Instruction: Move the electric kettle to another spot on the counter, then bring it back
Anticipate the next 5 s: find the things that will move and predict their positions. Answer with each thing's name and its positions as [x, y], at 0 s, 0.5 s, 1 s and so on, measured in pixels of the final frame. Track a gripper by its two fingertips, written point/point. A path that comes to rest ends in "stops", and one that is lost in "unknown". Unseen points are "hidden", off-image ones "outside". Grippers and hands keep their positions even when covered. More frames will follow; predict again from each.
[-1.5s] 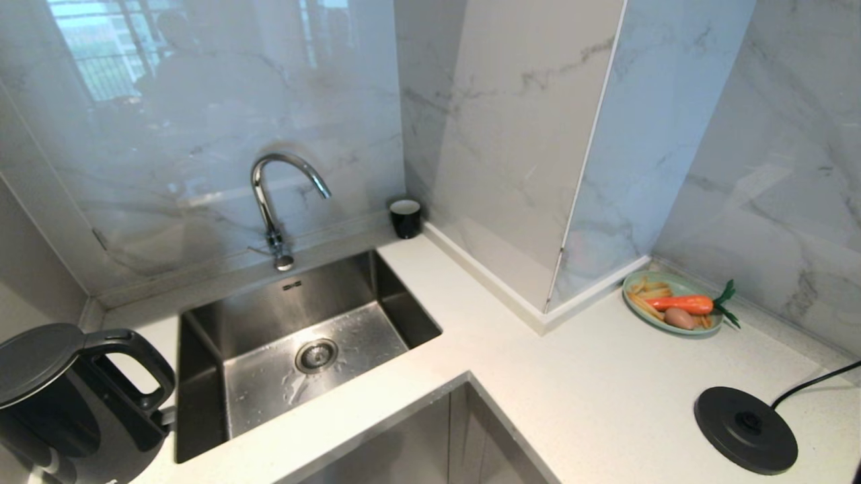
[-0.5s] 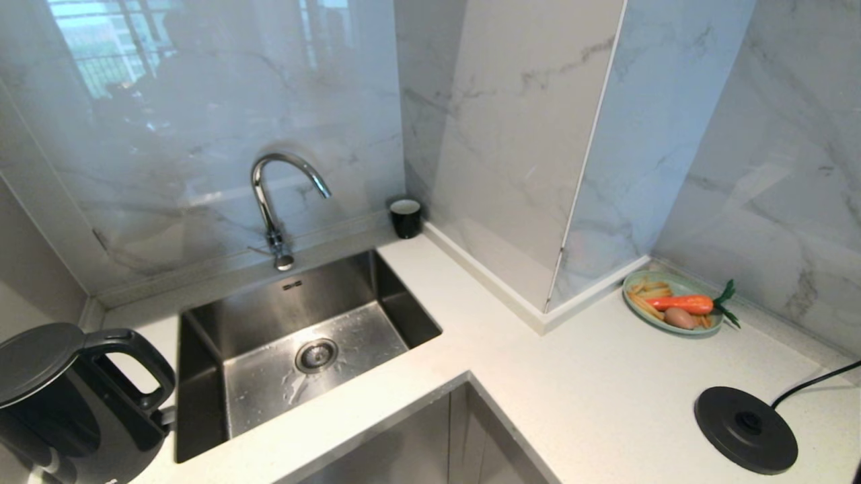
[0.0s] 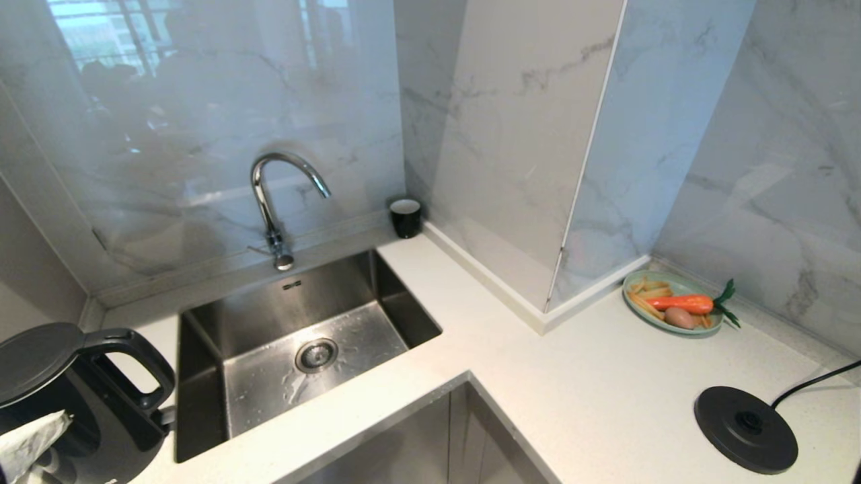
robot's left gripper: [62, 413]/[65, 413] [136, 380]/[139, 379] [163, 393]/[166, 392] [154, 404]/[162, 400] [121, 409]/[179, 383] [124, 397]/[196, 363] [125, 391]/[200, 355] [130, 387]/[205, 351] [133, 378]/[207, 343] [137, 375]/[209, 341] [134, 391]/[208, 361]

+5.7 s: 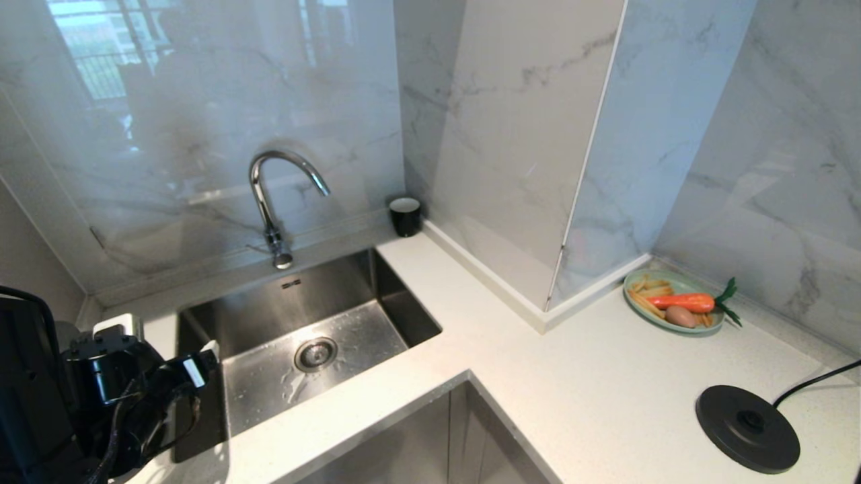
black electric kettle: [78, 407] [78, 407] [78, 407] [79, 407] [81, 406] [84, 404] [88, 402] [99, 394] [115, 378] [136, 357] [165, 332]
robot's left gripper: [141, 372]/[212, 343] [132, 362]/[203, 332] [129, 356]/[200, 327] [129, 357]/[201, 328] [131, 357]/[202, 329] [143, 353]/[194, 334] [162, 346]/[177, 340] [163, 340]/[179, 335] [174, 324]/[190, 320] [193, 306]/[209, 302] [233, 292]/[247, 291]

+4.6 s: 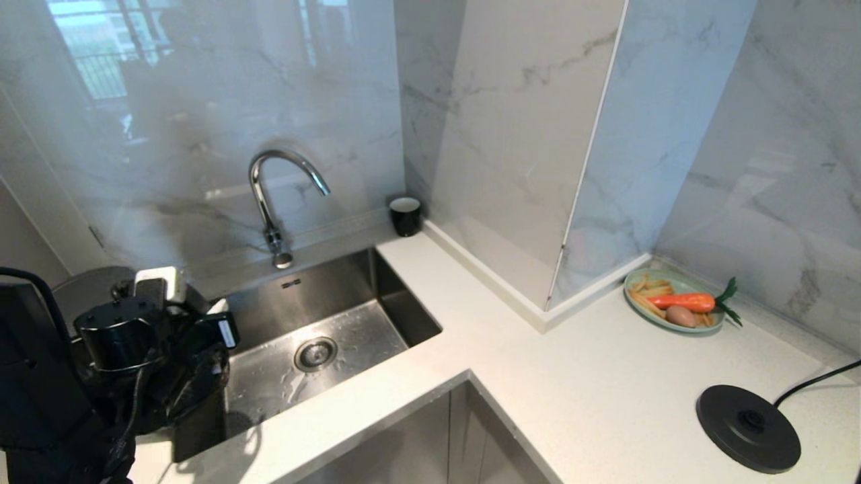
black electric kettle: [140, 352] [172, 327] [207, 305] [251, 297] [279, 310] [294, 329] [303, 337] [307, 335] [311, 331] stops
robot's left gripper: [204, 303]/[219, 301] [239, 281]/[254, 280] [279, 265]/[293, 264] [317, 258]/[331, 258] [352, 262]/[366, 263] [367, 293]/[382, 296] [385, 308]/[401, 312] [386, 304]/[402, 308] [387, 301]/[404, 305] [389, 298]/[406, 302] [394, 298]/[410, 301]

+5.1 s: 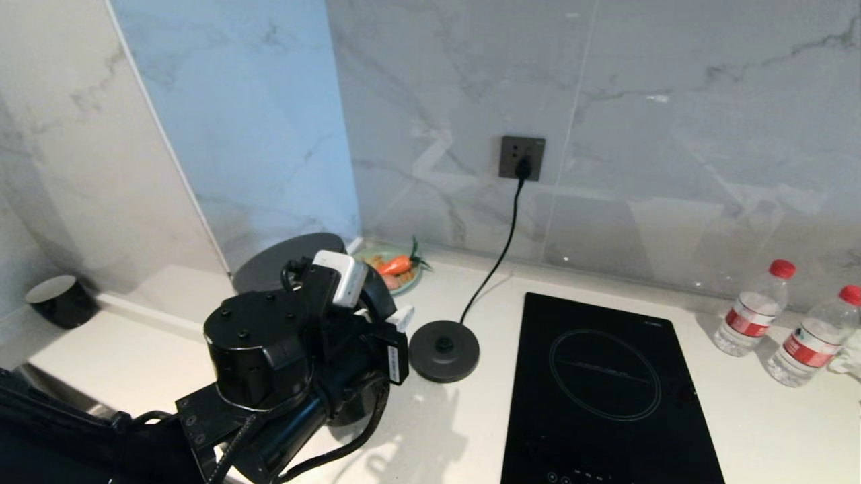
black electric kettle: [315, 327] [325, 325] [326, 319] [327, 312] [314, 310] [302, 311] [288, 319] [283, 321] [277, 325] stops
robot's left gripper: [394, 297]/[410, 301] [396, 295]/[412, 299] [394, 284]/[410, 287] [389, 270]/[404, 271] [373, 261]/[387, 261] [355, 260]/[369, 260] [342, 270]/[355, 270] [337, 276]/[350, 276] [333, 285]/[346, 285] [330, 288]/[344, 288] [336, 300]/[349, 300]

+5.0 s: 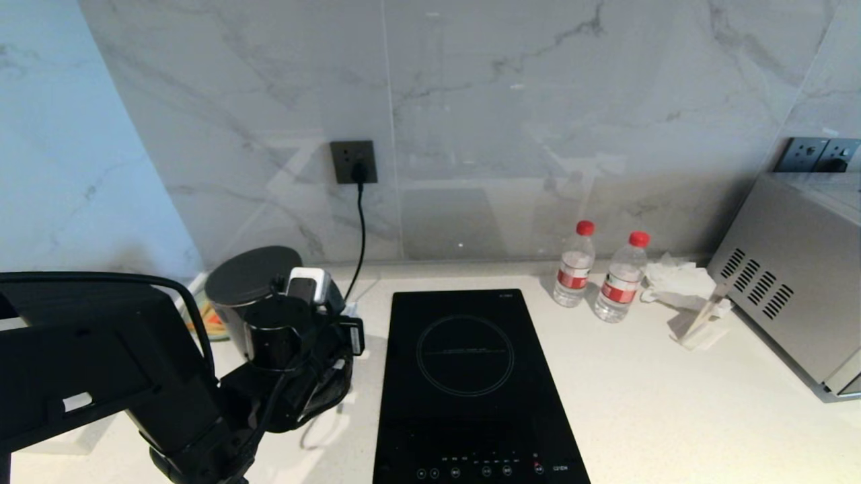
robot's left gripper: [336, 300]/[349, 300] [339, 296]/[353, 296] [344, 299]/[357, 299] [347, 303]/[360, 304] [339, 302]/[369, 303] [328, 312]/[378, 315] [325, 333]/[383, 339] [318, 355]/[379, 364] [327, 378]/[389, 390] [347, 378]/[407, 384] [349, 380]/[407, 382]

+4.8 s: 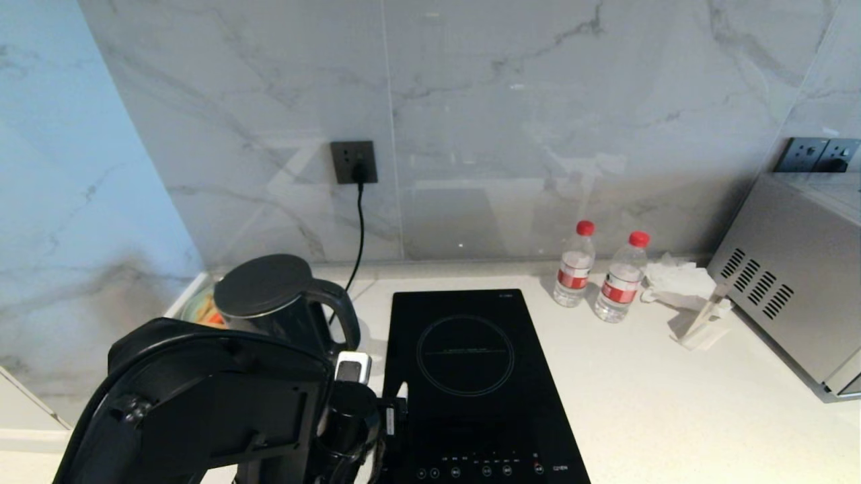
robot's left gripper: [345, 381]/[404, 383] [356, 381]/[416, 384] [365, 371]/[424, 372] [360, 359]/[418, 355] [350, 357]/[407, 352] [349, 362]/[405, 357] [351, 369]/[408, 366] [356, 392]/[416, 395] [365, 384]/[423, 387] [354, 379]/[412, 380] [350, 375]/[407, 375]

